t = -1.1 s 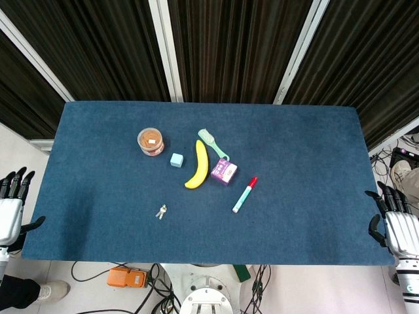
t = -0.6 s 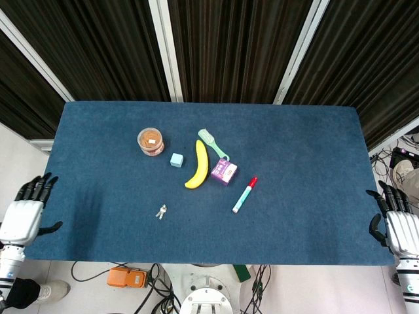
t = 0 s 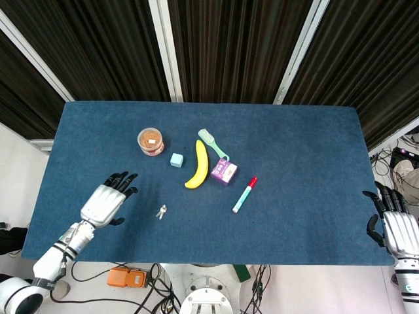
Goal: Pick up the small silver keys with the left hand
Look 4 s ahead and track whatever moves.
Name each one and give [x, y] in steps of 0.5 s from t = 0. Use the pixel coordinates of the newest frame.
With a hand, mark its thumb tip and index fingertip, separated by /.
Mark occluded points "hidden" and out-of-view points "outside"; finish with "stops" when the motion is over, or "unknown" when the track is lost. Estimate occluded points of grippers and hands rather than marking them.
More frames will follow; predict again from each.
left robot hand: [124, 220]/[137, 191] [148, 218]/[161, 195] [160, 216]/[169, 199] [161, 216]/[168, 202] [162, 215]/[167, 203] [162, 215]/[166, 204] [162, 213]/[165, 205] stops

